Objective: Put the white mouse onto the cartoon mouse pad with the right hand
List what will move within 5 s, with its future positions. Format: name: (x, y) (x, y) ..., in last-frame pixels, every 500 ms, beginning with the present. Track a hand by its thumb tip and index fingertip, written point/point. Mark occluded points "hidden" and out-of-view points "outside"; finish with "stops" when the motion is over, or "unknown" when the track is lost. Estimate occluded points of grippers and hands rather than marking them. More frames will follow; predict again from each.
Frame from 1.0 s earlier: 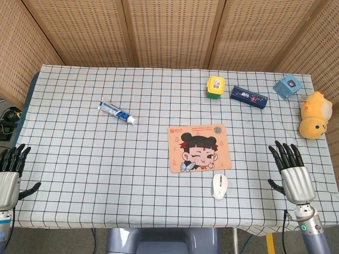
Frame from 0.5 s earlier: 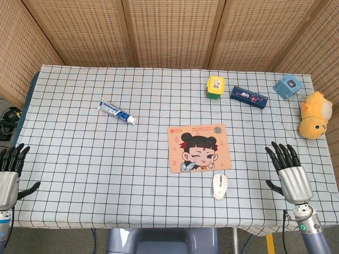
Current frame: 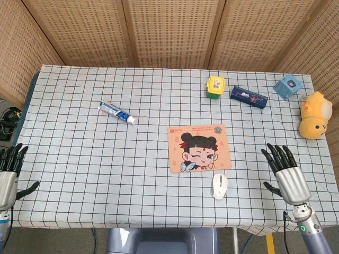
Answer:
white computer mouse: (220, 186) (220, 186) (220, 186) (220, 186) (220, 186) (220, 187) (221, 188) (218, 185) (217, 177) (203, 162) (197, 149)
right robot hand: (264, 183)/(262, 150) (253, 186)/(241, 162) (239, 192)/(221, 175) (230, 197)/(209, 183) (227, 196)/(208, 183) (225, 195)/(207, 184) (223, 195)/(209, 187) (221, 193)/(207, 185) (219, 186)/(206, 178) (204, 172)/(191, 166) (196, 159)/(184, 153)

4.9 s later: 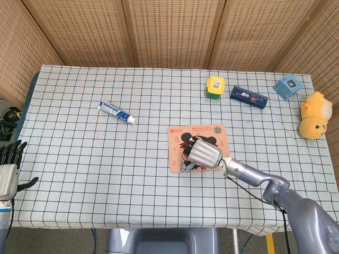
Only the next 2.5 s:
right robot hand: (197, 159)/(184, 153) (195, 158)/(183, 152) (196, 157)/(183, 152) (198, 159)/(183, 151) (201, 160)/(185, 151) (210, 158)/(195, 147)

